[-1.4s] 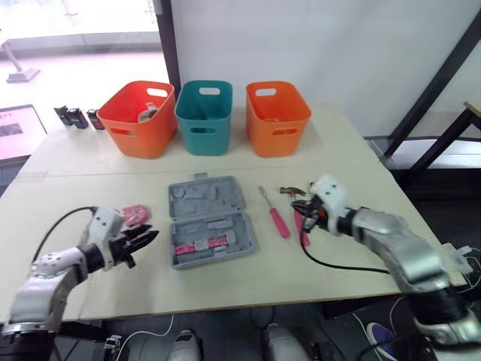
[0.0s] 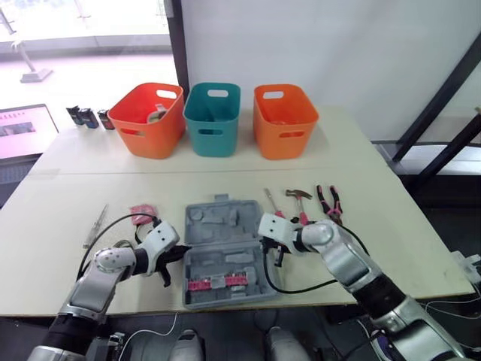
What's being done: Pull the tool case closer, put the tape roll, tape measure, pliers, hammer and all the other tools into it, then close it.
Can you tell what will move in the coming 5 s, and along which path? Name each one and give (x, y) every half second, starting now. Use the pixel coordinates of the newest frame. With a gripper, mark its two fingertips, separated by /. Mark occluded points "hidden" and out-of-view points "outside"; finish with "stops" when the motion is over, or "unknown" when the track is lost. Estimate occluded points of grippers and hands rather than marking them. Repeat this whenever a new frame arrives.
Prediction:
gray tool case: (228, 253) (236, 274) (242, 276) (243, 276) (243, 276) (242, 276) stops
left gripper: (189, 247)/(191, 248) (195, 265)/(197, 267) (202, 266)/(204, 268) (199, 265)/(200, 268) (192, 264)/(194, 268) (129, 261)/(130, 265) (66, 259)/(67, 261) (47, 253)/(49, 261) (96, 241)/(100, 265) (117, 244)/(118, 268) (126, 245)/(128, 251)
right gripper: (260, 240)/(261, 243) (270, 260)/(271, 263) (278, 264)/(279, 267) (292, 261)/(293, 265) (308, 258)/(309, 262) (344, 250)/(345, 253) (380, 242)/(381, 245) (360, 231)/(359, 241) (257, 213)/(251, 245) (230, 204)/(224, 240) (232, 202)/(222, 236)

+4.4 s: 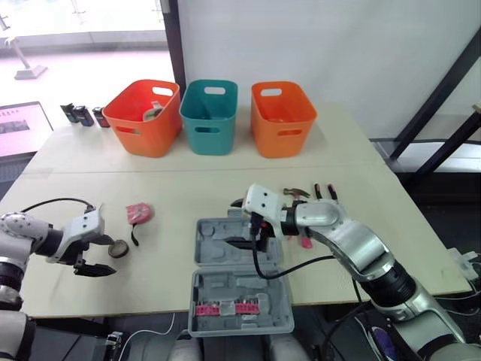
black tape roll: (119, 249) (120, 250) (137, 226) (204, 220) (206, 228) stops
left gripper: (115, 242)/(116, 272) (123, 249)/(125, 256) (138, 227)/(139, 233) (204, 221)/(204, 228) (207, 228)/(207, 235) (207, 225)/(207, 233) (210, 219)/(207, 234) (205, 208)/(202, 224) (204, 213)/(203, 221) (208, 219)/(208, 225) (213, 224)/(213, 229)
right gripper: (230, 205)/(224, 241) (232, 202)/(222, 236) (233, 200)/(223, 234) (241, 201)/(229, 233) (259, 201)/(245, 231) stops

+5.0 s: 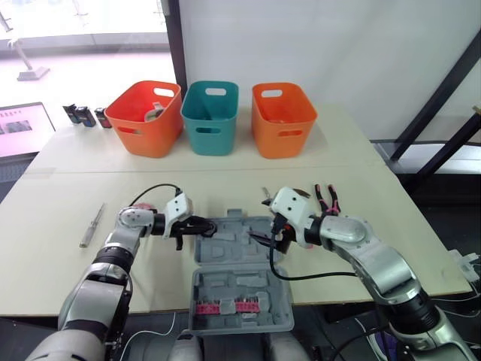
pink tape measure: (140, 214) hidden (140, 214) hidden (139, 214) (138, 215) (141, 214) (144, 213) (146, 213) (142, 225) (132, 267)
left gripper: (213, 224)/(213, 229) (214, 206)/(215, 212) (213, 221)/(213, 227) (188, 202)/(193, 211) (80, 216)/(100, 235) (28, 240)/(58, 253) (78, 231)/(108, 237) (118, 226)/(139, 227) (144, 224)/(152, 223) (136, 239)/(141, 238) (124, 285)/(131, 286)
right gripper: (262, 202)/(247, 233) (262, 202)/(247, 233) (263, 202)/(249, 233) (291, 206)/(275, 235) (389, 228)/(364, 249) (398, 232)/(373, 254) (311, 209)/(297, 242) (273, 201)/(263, 239) (268, 203)/(259, 241) (273, 204)/(262, 240) (281, 206)/(270, 241)

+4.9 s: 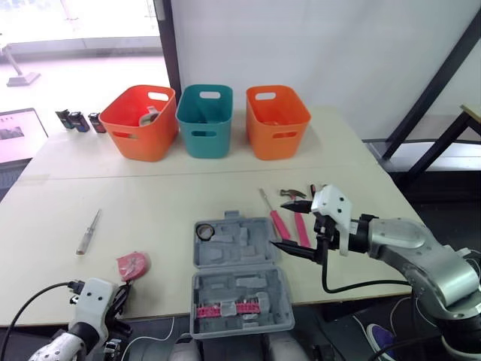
pink tape measure: (132, 266) (132, 270) (131, 269) (130, 269) (133, 268) (152, 261) (183, 250) (213, 239) (231, 237) (266, 253) (305, 277)
left gripper: (126, 285)/(131, 285) (114, 284)/(132, 290) (104, 254)/(117, 284) (128, 256)/(131, 286) (128, 257)/(133, 283) (146, 249)/(152, 276) (177, 236)/(181, 267) (208, 223)/(211, 257) (212, 219)/(215, 255) (198, 227)/(202, 266) (180, 239)/(184, 279)
right gripper: (280, 206)/(269, 241) (283, 204)/(271, 238) (280, 202)/(269, 235) (280, 202)/(267, 235) (283, 202)/(270, 236) (269, 209)/(260, 236) (245, 220)/(242, 236) (221, 230)/(223, 235) (232, 234)/(235, 237) (269, 249)/(273, 252) (305, 272)/(309, 275)

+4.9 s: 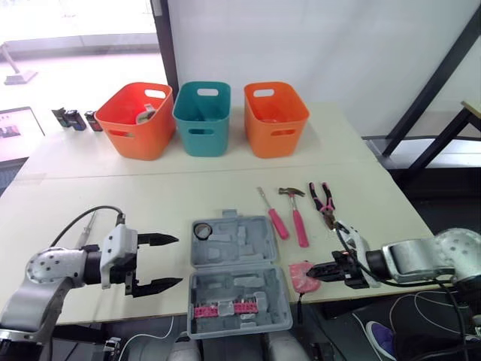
pink tape measure: (304, 277) (307, 278) (308, 280) (307, 279) (307, 278) (298, 255) (285, 230) (267, 226) (260, 228) (257, 226) (256, 224)
left gripper: (179, 240)/(183, 279) (186, 237)/(189, 278) (186, 243)/(190, 283) (186, 245)/(188, 286) (186, 246)/(187, 290) (183, 246)/(185, 289) (181, 245)/(183, 286) (181, 242)/(184, 282) stops
right gripper: (306, 273)/(310, 276) (301, 269)/(305, 273) (325, 241)/(317, 268) (315, 249)/(315, 280) (304, 258)/(312, 292) (294, 239)/(301, 271) (282, 218)/(288, 245) (264, 219)/(274, 236) (257, 221)/(266, 237) (253, 218)/(261, 236) (253, 214)/(258, 230)

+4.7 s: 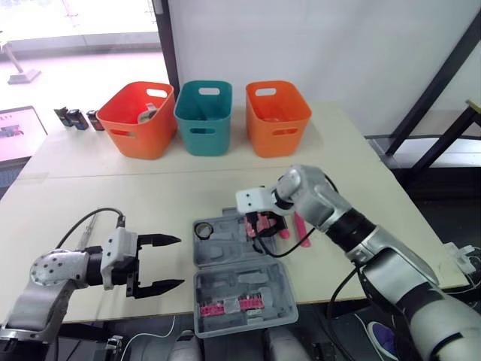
pink and black pliers: hidden hidden (325, 205) (325, 209) (323, 210) (323, 207) (323, 205) (324, 205) (324, 205) (325, 205) (309, 150)
left gripper: (182, 240)/(185, 281) (182, 240)/(185, 281) (182, 241)/(186, 281) (182, 241)/(186, 280) (180, 240)/(185, 278) (73, 238)/(92, 265) (42, 241)/(66, 264) (63, 247)/(84, 271) (170, 240)/(180, 278) (187, 240)/(195, 281) (171, 229)/(183, 264)
right gripper: (251, 216)/(259, 235) (254, 214)/(257, 227) (256, 211)/(254, 219) (259, 226)/(258, 229) (258, 226)/(257, 229) (356, 226)/(342, 241) (391, 225)/(370, 244) (383, 224)/(359, 241) (320, 211)/(324, 227) (328, 213)/(322, 217) (321, 162)/(315, 166)

